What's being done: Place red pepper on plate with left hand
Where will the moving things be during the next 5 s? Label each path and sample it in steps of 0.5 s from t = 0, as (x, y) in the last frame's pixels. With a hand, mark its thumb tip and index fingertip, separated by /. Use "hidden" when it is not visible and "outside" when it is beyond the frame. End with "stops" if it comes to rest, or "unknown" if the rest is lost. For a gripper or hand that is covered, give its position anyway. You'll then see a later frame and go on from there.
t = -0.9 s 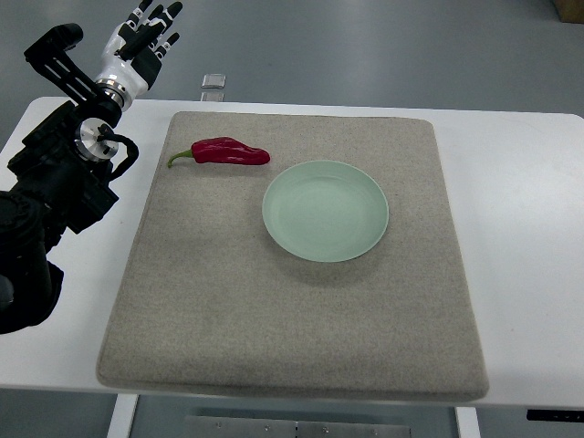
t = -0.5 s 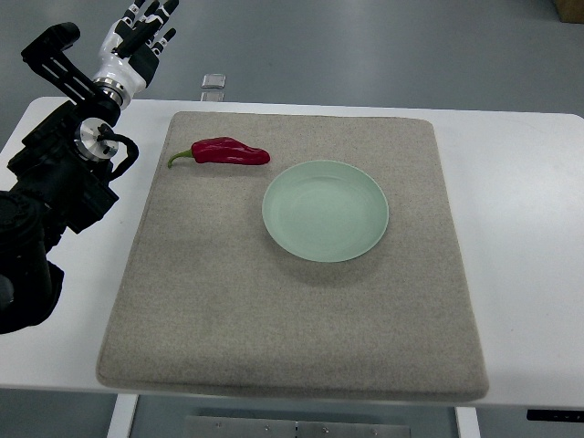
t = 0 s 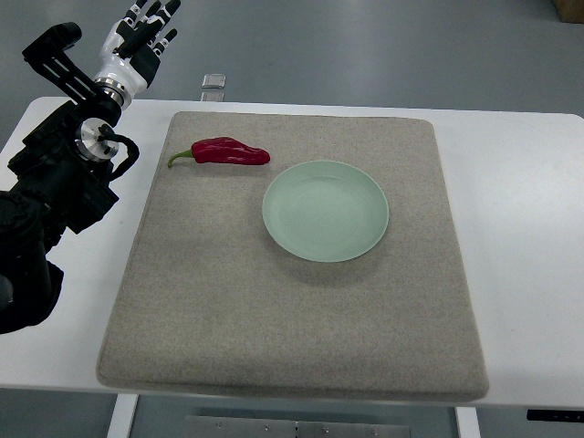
left robot hand: (178, 1)/(146, 0) (197, 5)/(167, 0) (238, 60)/(215, 26) (243, 119)/(243, 72) (248, 164)/(267, 108) (234, 170)/(258, 117) (224, 172)/(253, 123) (222, 174)/(250, 133) (225, 169)/(246, 144) (227, 166)/(242, 151) (236, 151)/(249, 137)

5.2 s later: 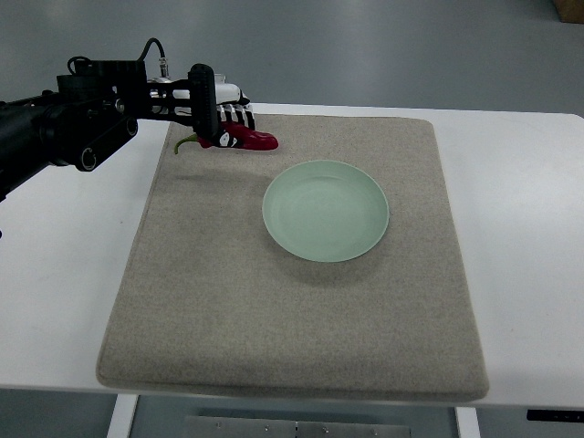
red pepper: (232, 137) (290, 152) (325, 178) (335, 193) (334, 202) stops
left robot hand: (241, 143)/(254, 130) (298, 160)/(313, 145) (332, 186)/(349, 172) (338, 199)/(361, 179) (333, 203)/(365, 173) (302, 151)/(317, 123) (265, 86)/(256, 62) (228, 21)/(195, 0) (213, 13)/(182, 0) (197, 5)/(169, 0) (192, 3)/(164, 0)

